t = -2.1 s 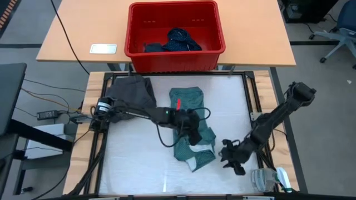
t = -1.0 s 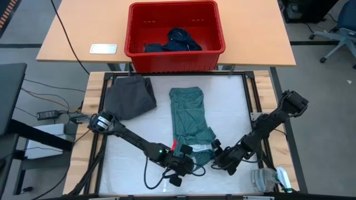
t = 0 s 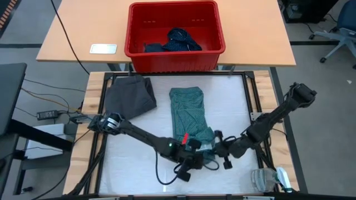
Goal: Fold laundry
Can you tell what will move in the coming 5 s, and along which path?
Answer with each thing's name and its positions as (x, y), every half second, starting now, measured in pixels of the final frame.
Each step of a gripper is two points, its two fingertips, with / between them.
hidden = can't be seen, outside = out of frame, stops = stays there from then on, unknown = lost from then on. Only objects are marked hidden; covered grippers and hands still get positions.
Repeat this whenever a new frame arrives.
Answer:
green dotted shirt: (191, 126) (191, 123) (191, 121) stops
robot's left gripper: (199, 161)/(199, 161) (191, 118)/(191, 118) (181, 87)/(181, 87) (170, 89)/(173, 93) (180, 98)/(181, 104) (175, 111)/(177, 116) (173, 125)/(176, 130) (187, 128)/(188, 134) (170, 140)/(172, 146) (175, 128)/(176, 134) (167, 120)/(168, 125)
robot's right gripper: (208, 154)/(208, 154) (207, 127)/(207, 126) (208, 127)/(208, 127) (207, 132)/(209, 127) (210, 129)/(211, 126) (200, 107)/(200, 106) (193, 100)/(194, 96) (196, 96)/(199, 89) (195, 123)/(196, 117) (184, 140)/(182, 131) (184, 136)/(184, 134)

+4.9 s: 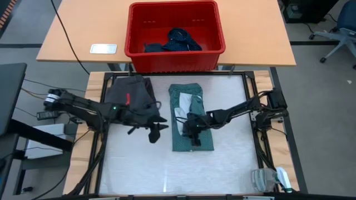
green dotted shirt: (190, 118) (190, 118) (190, 117) (190, 117) (190, 117) (190, 117) (189, 118) (189, 122) (188, 129) (185, 138) (181, 129)
robot's left gripper: (167, 121)/(169, 126) (168, 115)/(169, 119) (168, 103)/(169, 106) (170, 117)/(169, 122) (177, 135)/(175, 146) (181, 142)/(181, 153) (183, 147)/(183, 150) (180, 153)/(180, 155) (179, 155)/(179, 157) (179, 170)/(179, 170) (166, 125)/(166, 126)
robot's right gripper: (183, 137)/(183, 133) (183, 124)/(183, 124) (184, 95)/(186, 94) (191, 108)/(193, 101) (200, 140)/(198, 131) (207, 150)/(206, 140) (209, 148)/(208, 142) (208, 156)/(207, 153) (207, 164)/(205, 154) (208, 167)/(207, 166) (195, 123)/(195, 123)

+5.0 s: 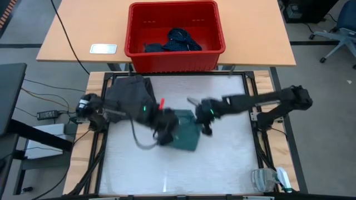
green dotted shirt: (181, 129) (172, 107) (172, 104) (176, 107) (187, 122) (187, 122) (187, 122) (187, 122) (188, 122) (192, 118) (194, 119)
folded dark grey trousers: (130, 98) (130, 98) (130, 97) (130, 97) (130, 97) (131, 97) (140, 108) stops
robot's left gripper: (166, 125)/(166, 126) (163, 96)/(163, 96) (168, 88)/(170, 89) (170, 86)/(174, 88) (155, 99)/(159, 103) (143, 93)/(148, 95) (159, 115)/(163, 118) (179, 129)/(178, 136) (186, 132)/(181, 142) (190, 129)/(186, 138) (190, 136)/(190, 136)
robot's right gripper: (195, 123)/(195, 123) (188, 100)/(190, 97) (182, 94)/(183, 88) (183, 107)/(184, 104) (198, 128)/(199, 125) (211, 130)/(212, 127) (214, 133)/(215, 130) (212, 131)/(214, 128) (214, 138)/(215, 134) (216, 143)/(217, 139) (216, 145)/(218, 141)

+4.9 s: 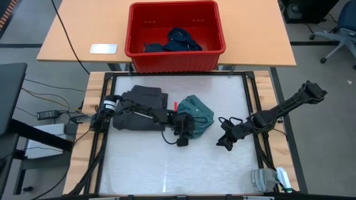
green dotted shirt: (194, 118) (197, 123) (198, 125) (198, 128) (199, 130) (191, 123) (189, 122) (190, 120) (192, 118) (188, 115) (179, 106)
robot's left gripper: (187, 134)/(187, 135) (201, 127)/(202, 128) (199, 136)/(199, 140) (202, 133)/(205, 145) (204, 136)/(208, 147) (190, 127)/(192, 140) (200, 126)/(205, 137) (196, 123)/(199, 130) (198, 124)/(198, 125) (198, 117)/(198, 118) (199, 103)/(199, 104)
robot's right gripper: (216, 145)/(218, 141) (216, 144)/(219, 142) (216, 144)/(217, 142) (219, 141)/(221, 137) (216, 131)/(219, 127) (212, 146)/(214, 144) (213, 140)/(216, 138) (216, 142)/(219, 140) (215, 142)/(218, 140) (215, 141)/(218, 139) (214, 138)/(217, 136)

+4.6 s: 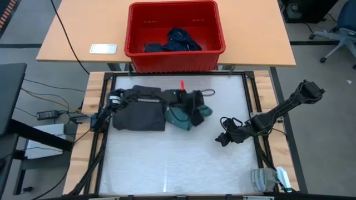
green dotted shirt: (187, 114) (178, 104) (168, 94) (157, 92) (152, 85) (154, 95) (153, 100) (157, 100) stops
robot's left gripper: (198, 114)/(199, 115) (198, 97)/(198, 98) (174, 84)/(175, 85) (150, 90)/(150, 90) (147, 76)/(147, 76) (153, 87)/(153, 86) (144, 90)/(144, 88) (145, 78)/(145, 80) (141, 69)/(144, 74) (160, 99)/(163, 106) (157, 96)/(162, 103)
robot's right gripper: (215, 140)/(218, 138) (214, 137)/(217, 135) (213, 129)/(216, 128) (211, 125)/(214, 125) (208, 120)/(211, 120) (208, 117)/(212, 118) (208, 115)/(212, 116) (208, 117)/(211, 118) (209, 120)/(212, 121) (209, 122)/(213, 122) (211, 125)/(214, 125)

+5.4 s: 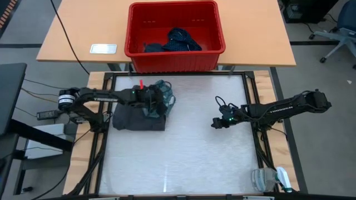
green dotted shirt: (158, 99) (151, 98) (144, 103) (140, 109) (139, 109) (137, 110) (137, 111) (137, 114) (137, 118) (140, 122) (139, 123)
folded dark grey trousers: (141, 109) (139, 110) (140, 115) (142, 118) (142, 118) (142, 118) (142, 119) (141, 122) (140, 124) (141, 129) (141, 129)
robot's left gripper: (157, 97)/(162, 102) (152, 93)/(153, 94) (125, 112)/(127, 111) (128, 112)/(132, 112) (151, 102)/(153, 103) (128, 109)/(131, 109) (127, 113)/(128, 113) (130, 126)/(131, 126) (137, 115)/(137, 116) (142, 107)/(143, 107) (153, 89)/(157, 91)
robot's right gripper: (211, 126)/(215, 125) (211, 124)/(214, 124) (211, 123)/(214, 122) (211, 122)/(215, 121) (203, 119)/(204, 116) (200, 118)/(201, 116) (193, 123)/(194, 120) (165, 120)/(165, 116) (165, 119)/(167, 116) (168, 133)/(170, 130) (182, 109)/(184, 105)

